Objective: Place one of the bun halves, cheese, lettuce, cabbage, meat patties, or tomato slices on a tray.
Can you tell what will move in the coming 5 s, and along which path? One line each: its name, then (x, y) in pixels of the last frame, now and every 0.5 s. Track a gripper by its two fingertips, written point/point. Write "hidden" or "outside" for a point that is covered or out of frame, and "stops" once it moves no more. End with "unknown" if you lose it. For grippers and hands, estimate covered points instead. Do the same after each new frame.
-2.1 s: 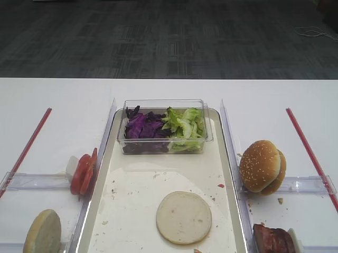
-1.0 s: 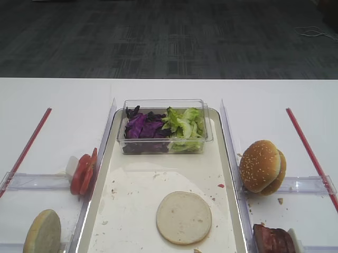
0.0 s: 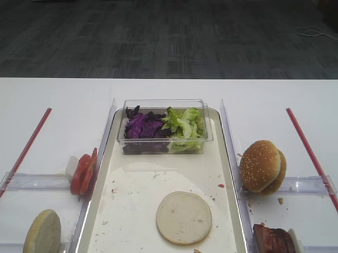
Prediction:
robot's right gripper: outside (321, 24)/outside (303, 57)/(331, 62) (280, 60)/(308, 62) (210, 70)/(235, 72) (193, 81)/(217, 83) (193, 81)/(217, 83) (192, 81)/(217, 84) (174, 102)/(198, 103) (166, 115)/(189, 115) (162, 110)/(184, 111)

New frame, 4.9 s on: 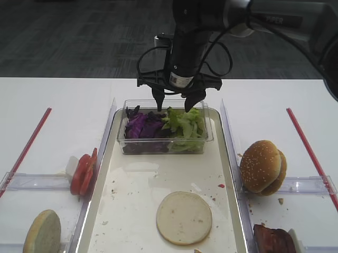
green lettuce leaf: (182, 124) (182, 124) (184, 126) (185, 128) (178, 123) (172, 118) (170, 116) (170, 116) (170, 111) (177, 115) (189, 150)
robot's right gripper: (162, 109)/(184, 110) (164, 118)/(186, 119) (172, 120)/(182, 119) (180, 122)/(181, 122) (174, 99)/(176, 99) (166, 99)/(167, 99) (167, 99)/(168, 99) (166, 99)/(167, 99) (166, 99)/(167, 99) (168, 93)/(170, 93) (187, 129)/(188, 129)

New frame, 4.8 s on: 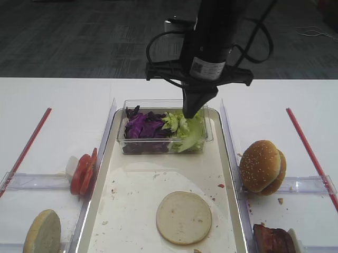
green lettuce leaf: (192, 134) (184, 184) (182, 209) (184, 218) (184, 223) (181, 219) (181, 216) stops
robot's right gripper: (184, 114)/(185, 114) (179, 170)/(181, 170) (176, 191)/(178, 191) (175, 198)/(177, 197) (176, 203)/(180, 202) (165, 203)/(193, 198) (157, 190)/(189, 185) (171, 140)/(202, 139) (200, 109)/(227, 111) (237, 98)/(263, 99) (307, 73)/(334, 77)

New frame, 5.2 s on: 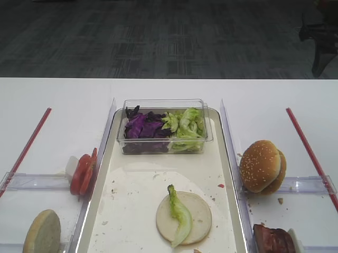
robot's right gripper: (317, 72)/outside outside outside outside stops

